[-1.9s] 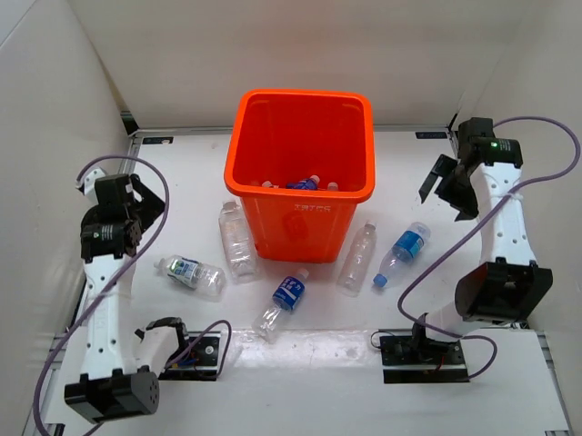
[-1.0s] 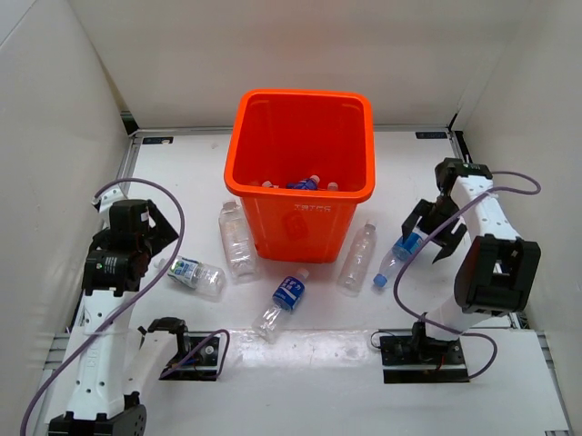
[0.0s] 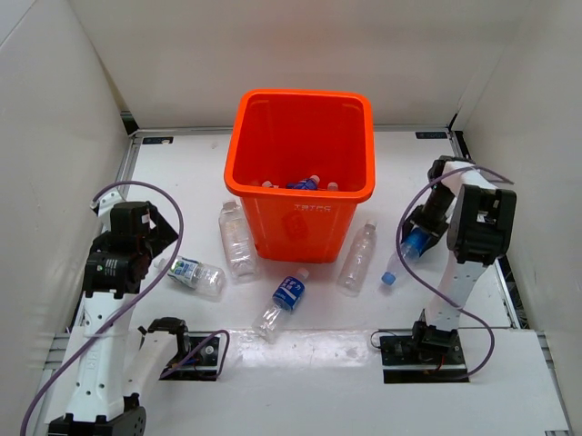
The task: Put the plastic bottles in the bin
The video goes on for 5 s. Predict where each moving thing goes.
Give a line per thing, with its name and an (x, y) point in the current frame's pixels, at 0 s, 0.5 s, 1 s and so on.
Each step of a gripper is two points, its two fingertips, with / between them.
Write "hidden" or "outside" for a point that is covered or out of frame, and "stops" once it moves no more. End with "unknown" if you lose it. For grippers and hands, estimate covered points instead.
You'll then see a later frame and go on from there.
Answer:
clear bottle with blue cap and blue label: (407, 251) (439, 159) (442, 80) (364, 91) (311, 183) (306, 186) stops
slim clear unlabelled bottle: (357, 259) (357, 259) (357, 259) (357, 259) (357, 259) (357, 259) (357, 259) (359, 259) (364, 263) (390, 224) (421, 160)
robot's left gripper: (136, 253)/(165, 232) (141, 253)/(170, 232) (143, 253)/(172, 232) (146, 252)/(175, 231) (150, 253)/(177, 232) (151, 254)/(178, 232) (152, 257)/(179, 235) stops
robot's right gripper: (404, 246)/(420, 256) (440, 141)/(458, 155) (443, 60)/(460, 75) (326, 96)/(344, 100) (312, 135)/(348, 129) (454, 101)/(477, 128) (380, 209)/(401, 229) (354, 238)/(381, 247) (359, 250)/(379, 254) (384, 221)/(402, 230) (429, 135)/(444, 153)

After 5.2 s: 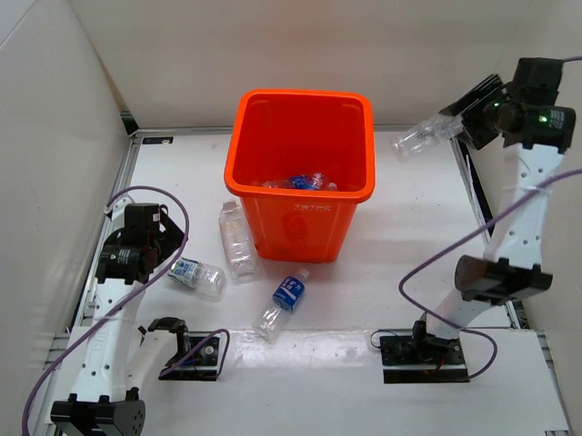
slim clear unlabelled bottle: (430, 133) (365, 89) (305, 158) (282, 187) stops
short clear bottle with green and white label: (192, 274) (192, 274) (192, 274) (192, 274) (192, 274) (186, 267) (153, 153) (212, 88) (276, 116) (314, 165) (313, 166)
robot's left gripper: (150, 259)/(177, 238) (155, 256)/(181, 235) (158, 258)/(183, 236) (169, 269)/(192, 246) (179, 285)/(194, 257) (188, 290)/(196, 267) (138, 158)/(151, 135) (180, 43)/(210, 35) (276, 78)/(308, 95) (222, 81)/(260, 83) (164, 173)/(183, 150)
robot's right gripper: (443, 112)/(456, 132) (381, 54)/(403, 64) (312, 104)/(352, 96) (341, 91)/(382, 91) (368, 94)/(405, 102) (384, 102)/(416, 115) (383, 103)/(413, 118) (380, 109)/(409, 123) (377, 108)/(406, 122) (375, 115)/(404, 129) (381, 117)/(409, 132)

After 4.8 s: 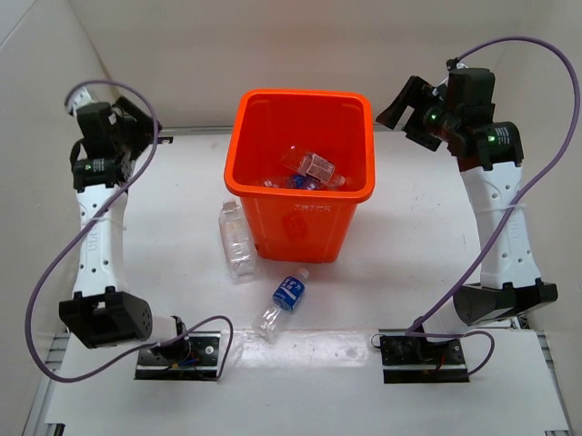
large square clear bottle: (237, 242) (237, 242) (238, 242) (238, 243) (235, 246) (216, 223) (206, 227) (209, 256) (207, 262) stops
robot's left gripper: (137, 146)/(159, 122) (197, 218)/(218, 199) (222, 227)/(245, 213) (228, 227)/(251, 215) (228, 229)/(250, 219) (187, 209)/(210, 195) (186, 205)/(208, 192) (188, 250)/(209, 234) (186, 252)/(211, 235) (186, 243)/(214, 231) (186, 252)/(215, 242)
robot's right gripper: (379, 118)/(407, 133) (386, 120)/(413, 137) (390, 120)/(416, 137) (398, 124)/(423, 142) (393, 125)/(416, 144) (383, 126)/(406, 145) (380, 127)/(403, 145) (380, 130)/(403, 149) (385, 133)/(407, 153) stops

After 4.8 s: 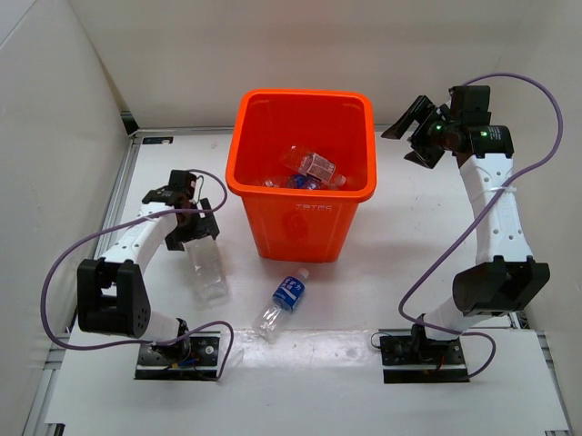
large square clear bottle: (206, 262) (207, 264) (191, 208) (189, 93) (253, 59) (302, 144) (313, 168) (317, 168) (321, 163) stops
clear bottle with white cap and blue label: (282, 303) (282, 303) (282, 303) (282, 303) (282, 303) (282, 303) (282, 303) (282, 303) (281, 304) (275, 305) (265, 292)
robot's left gripper: (184, 248)/(213, 238) (191, 259)/(220, 250) (175, 216)/(201, 205) (140, 77)/(165, 57) (221, 30)/(250, 29) (223, 47)/(261, 57) (159, 148)/(199, 149) (229, 239)/(254, 257) (265, 268)/(286, 287) (277, 288)/(295, 307) (272, 279)/(287, 293)
robot's right gripper: (384, 135)/(406, 155) (385, 134)/(406, 155) (384, 132)/(404, 153) (383, 132)/(402, 153) (381, 134)/(400, 155) (379, 136)/(398, 157) (377, 136)/(396, 157) (373, 141)/(393, 161) (384, 154)/(405, 174) (391, 158)/(412, 178) (388, 163)/(410, 183)

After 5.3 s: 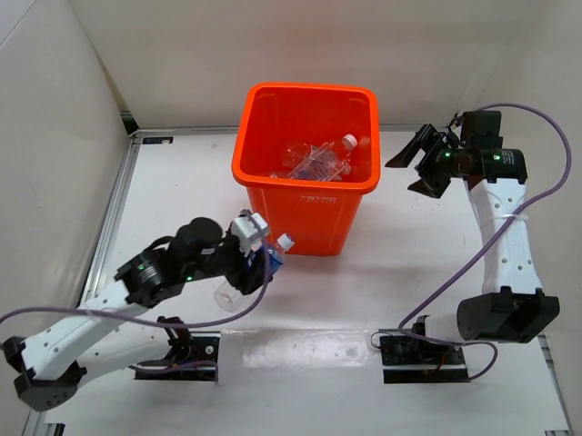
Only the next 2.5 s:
clear bottle with white cap and blue label: (253, 272) (262, 214) (283, 139) (293, 152) stops
robot's left gripper: (259, 257)/(273, 277) (265, 194)/(281, 222) (278, 44)/(317, 73) (243, 78)/(282, 95) (153, 183)/(191, 177) (116, 233)/(148, 217)
robot's right gripper: (388, 165)/(409, 186) (385, 167)/(406, 188) (388, 164)/(408, 185) (388, 160)/(407, 183) (405, 171)/(422, 196) (416, 179)/(434, 205)

